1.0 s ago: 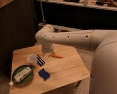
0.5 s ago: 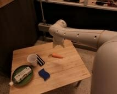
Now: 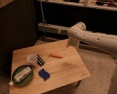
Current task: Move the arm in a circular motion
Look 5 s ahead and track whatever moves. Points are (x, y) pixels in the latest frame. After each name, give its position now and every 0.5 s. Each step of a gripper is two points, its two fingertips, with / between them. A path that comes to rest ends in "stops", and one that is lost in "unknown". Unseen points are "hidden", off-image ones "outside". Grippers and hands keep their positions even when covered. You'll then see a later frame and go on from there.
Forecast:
robot's right gripper: (67, 47)/(77, 48) (73, 55)/(85, 58) (64, 65)/(77, 67) (45, 72)/(58, 70) (34, 70)/(46, 67) (38, 62)/(49, 59) (46, 54)/(57, 52) (60, 48)/(70, 48) (72, 51)/(82, 53) (71, 62)/(83, 63) (56, 69)/(69, 68)

